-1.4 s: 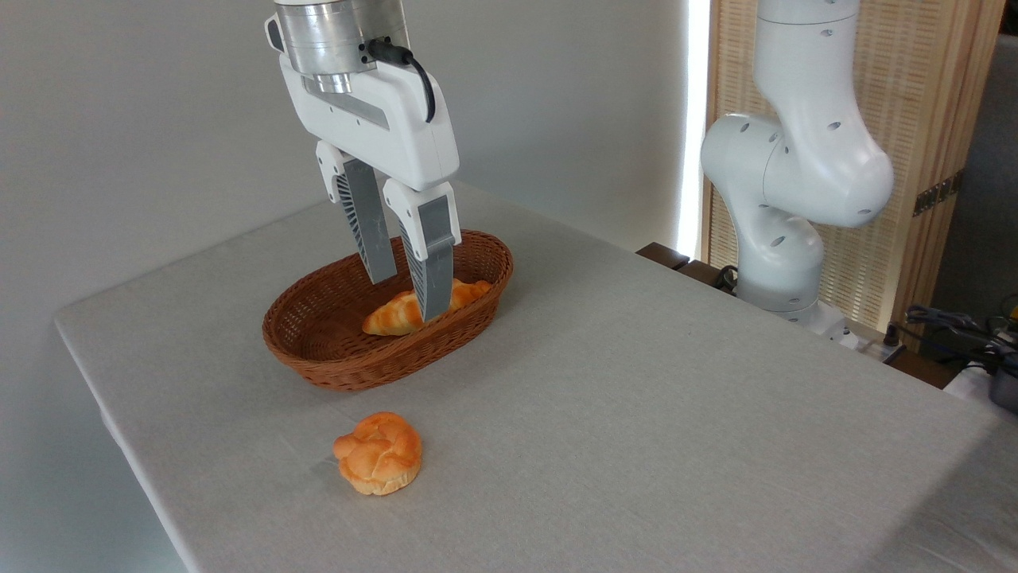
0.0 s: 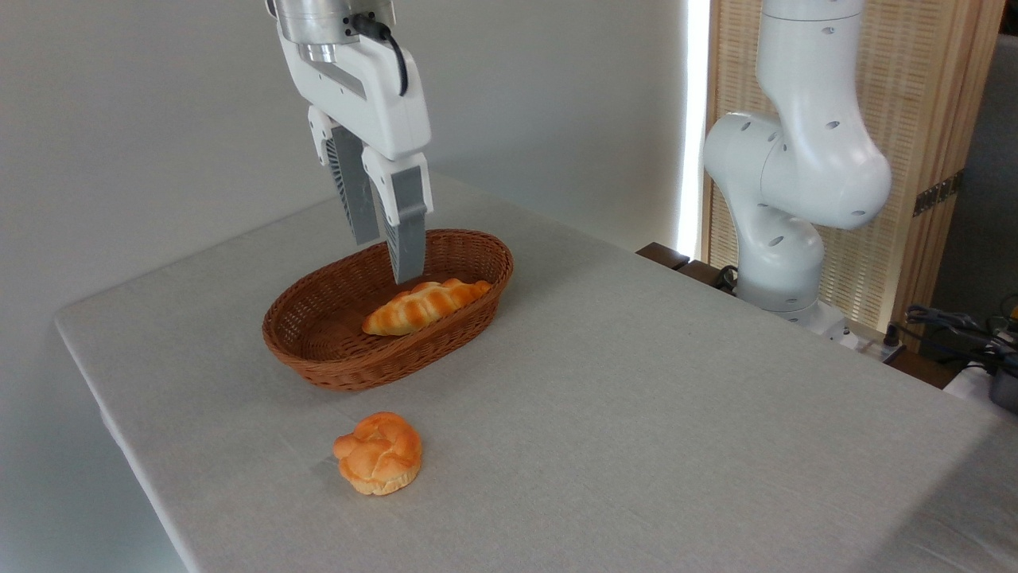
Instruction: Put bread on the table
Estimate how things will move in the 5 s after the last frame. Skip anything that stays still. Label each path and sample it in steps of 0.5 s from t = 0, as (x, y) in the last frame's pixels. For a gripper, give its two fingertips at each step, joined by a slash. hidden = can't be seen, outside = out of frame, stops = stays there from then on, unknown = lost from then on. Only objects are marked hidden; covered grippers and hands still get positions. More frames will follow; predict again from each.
long braided bread: (426, 309) (426, 309) (426, 309) (426, 309) (426, 309) (426, 309) (424, 306) (410, 292) (406, 282) (485, 317) (523, 369)
robot gripper: (366, 240)/(409, 279) (383, 226)/(409, 263) (399, 244)/(418, 282) (407, 269)/(425, 309) (412, 279)/(428, 313) (417, 288)/(430, 318) (419, 295)/(430, 320) (406, 287)/(414, 308) (406, 278)/(416, 298) (483, 311)/(496, 333) (518, 354)/(536, 381)

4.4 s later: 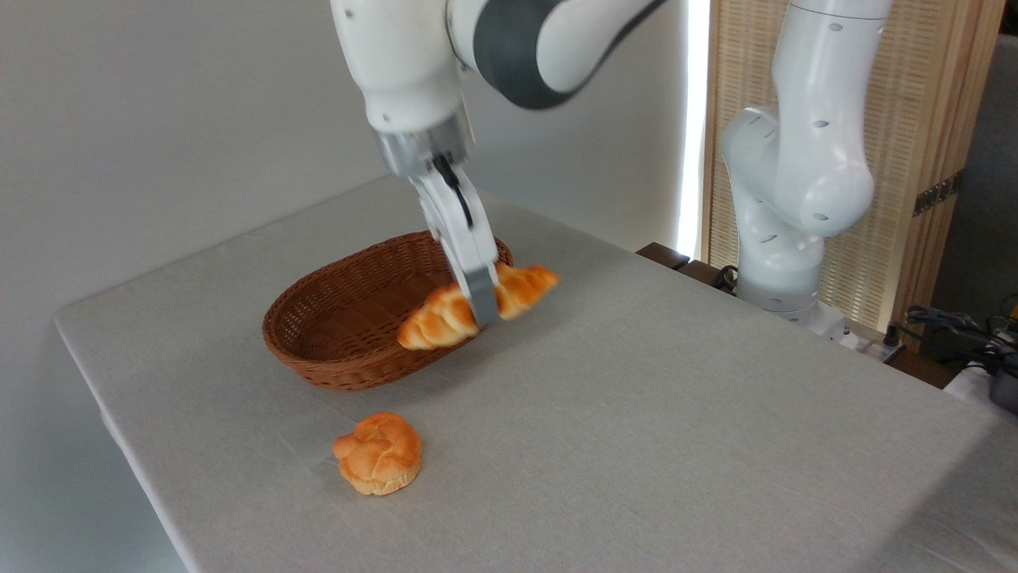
long braided bread: (477, 307) (515, 358) (549, 403) stops
robot gripper: (476, 302)/(488, 323) (511, 346)/(528, 372) (534, 373)/(560, 411) (490, 329)/(528, 372) (428, 272)/(471, 319) (389, 246)/(436, 292) (383, 252)/(432, 294) (386, 257)/(434, 298) stops

